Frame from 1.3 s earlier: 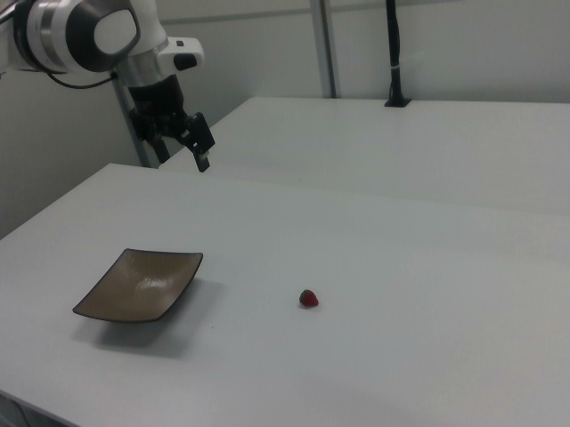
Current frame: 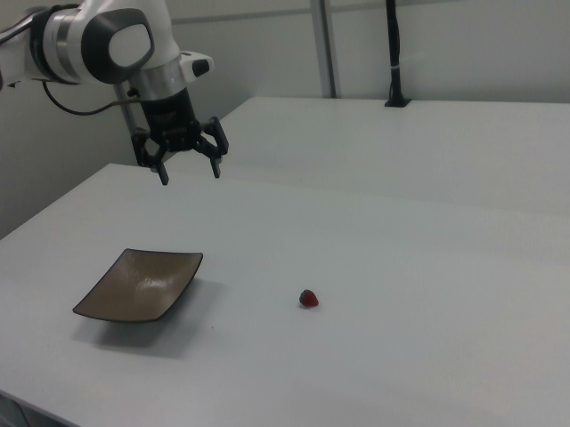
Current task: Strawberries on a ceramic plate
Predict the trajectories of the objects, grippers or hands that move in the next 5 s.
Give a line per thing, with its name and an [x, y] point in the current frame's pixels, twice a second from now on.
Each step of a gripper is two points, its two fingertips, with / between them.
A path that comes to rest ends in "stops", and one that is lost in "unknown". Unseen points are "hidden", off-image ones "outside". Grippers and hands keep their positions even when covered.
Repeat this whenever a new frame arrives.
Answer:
red strawberry: [308, 299] [308, 299] [308, 299] [308, 299] [308, 299] [308, 299] [308, 298] [307, 295] [307, 291] [283, 271] [223, 223]
gripper: [216, 176]/[169, 183] [230, 182]/[182, 189] [246, 183]/[197, 189] [286, 213]/[239, 216] [315, 250]/[270, 253] [324, 273]/[280, 276] [329, 287]/[286, 291] [326, 301]/[293, 306] [318, 305]/[302, 308] [309, 280]/[293, 284] [245, 221]/[226, 225]

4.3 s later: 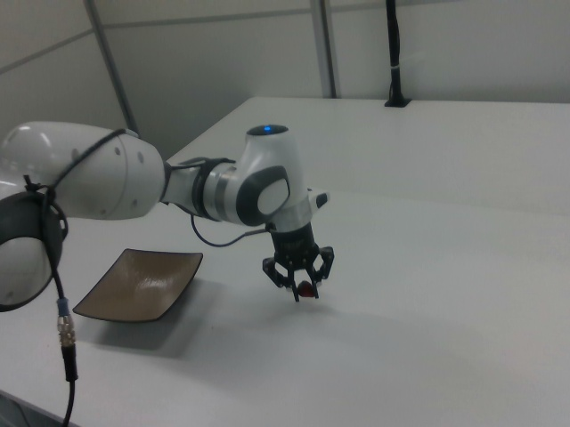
red strawberry: [306, 289] [246, 241] [193, 208] [163, 220] [133, 231] [134, 248] [141, 267] [149, 286] [148, 290] stops
gripper: [317, 298]/[300, 301] [276, 239]/[258, 243] [197, 212]/[177, 215] [144, 213]/[126, 217] [134, 235]/[117, 237] [139, 267]/[124, 268] [144, 289]/[129, 290] [152, 287]/[126, 287] [168, 249]/[133, 246] [189, 192]/[155, 186] [213, 186]/[181, 177]

